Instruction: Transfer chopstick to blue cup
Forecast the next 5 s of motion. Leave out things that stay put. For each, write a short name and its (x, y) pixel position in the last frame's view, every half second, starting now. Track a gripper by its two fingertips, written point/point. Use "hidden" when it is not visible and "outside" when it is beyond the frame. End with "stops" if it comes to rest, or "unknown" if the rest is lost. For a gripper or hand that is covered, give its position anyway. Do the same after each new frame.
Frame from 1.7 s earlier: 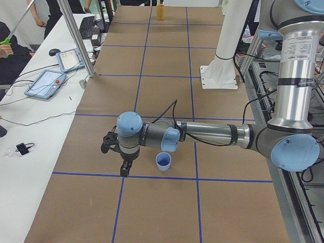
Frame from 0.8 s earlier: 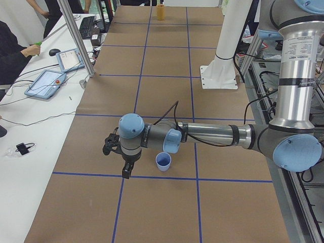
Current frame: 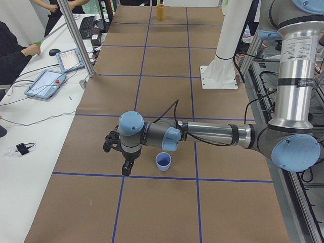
blue cup: (164, 161) (164, 161) (164, 161) (164, 161) (164, 161) (164, 161) (161, 152) (158, 138) (141, 95) (141, 77) (146, 73)
robot's left gripper: (128, 173)/(135, 156) (143, 170)/(148, 154) (159, 178)/(163, 161) (160, 175)/(162, 158) (162, 174)/(164, 158) (161, 177)/(163, 161) (162, 169)/(162, 165) (157, 144)/(157, 143) (138, 99)/(138, 98) (142, 72)/(142, 71) (148, 71)/(147, 70)

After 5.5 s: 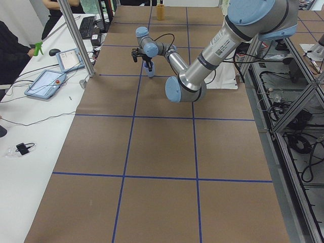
robot's left gripper: (151, 71)/(150, 71) (152, 72)/(151, 70) (150, 71)/(148, 63) (143, 72)/(141, 63) stops
robot's right gripper: (163, 5)/(164, 2) (163, 5)/(164, 2) (163, 5)/(163, 2) (163, 4)/(162, 0) (162, 3)/outside (159, 1)/outside (156, 1)/outside (154, 2)/(162, 1) (156, 5)/(164, 3) (157, 6)/(165, 4) (159, 7)/(164, 6)

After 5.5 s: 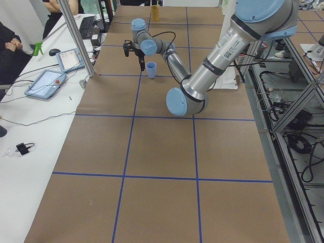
pink chopstick: hidden hidden hidden hidden hidden hidden hidden (137, 11) (143, 24) (148, 36) (153, 46)
robot's left gripper: (142, 71)/(141, 61) (142, 70)/(141, 60) (143, 69)/(141, 59) (143, 69)/(141, 59) (143, 70)/(141, 60) (138, 75)/(137, 65) (121, 92)/(123, 80) (113, 117)/(117, 103) (108, 142)/(116, 127) (111, 154)/(120, 139) (114, 159)/(122, 144)
robot's right gripper: (161, 7)/(162, 7) (161, 7)/(162, 7) (162, 5)/(163, 5) (161, 1)/(162, 1) outside outside outside (146, 3)/(147, 3) (152, 13)/(153, 13) (161, 28)/(162, 28) (162, 38)/(163, 38)

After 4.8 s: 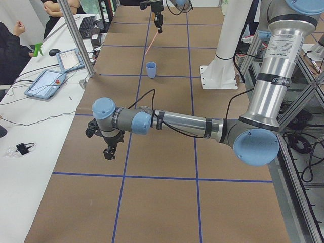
pink chopstick: (151, 43) (154, 50) (155, 55) (155, 59) (155, 63) stops
robot's left gripper: (113, 158)/(121, 143) (114, 159)/(122, 144) (114, 159)/(122, 143) (113, 158)/(121, 143) (114, 159)/(122, 144) (115, 160)/(122, 144) (115, 160)/(122, 144) (114, 160)/(122, 144) (117, 163)/(124, 148) (121, 173)/(129, 157) (125, 177)/(131, 160)
robot's right gripper: (162, 35)/(162, 34) (164, 42)/(164, 42) (165, 47)/(166, 47) (164, 52)/(165, 51) (163, 55)/(163, 54) (160, 55)/(161, 52) (154, 51)/(155, 48) (148, 39)/(147, 36) (148, 23)/(145, 19) (155, 11)/(154, 6) (160, 7)/(160, 3)

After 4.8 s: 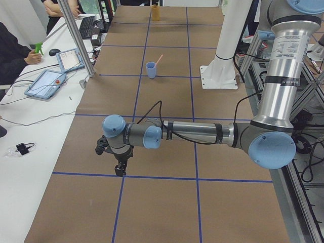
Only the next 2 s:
robot's left gripper: (124, 174)/(131, 158) (125, 181)/(131, 163) (126, 183)/(132, 165) stops

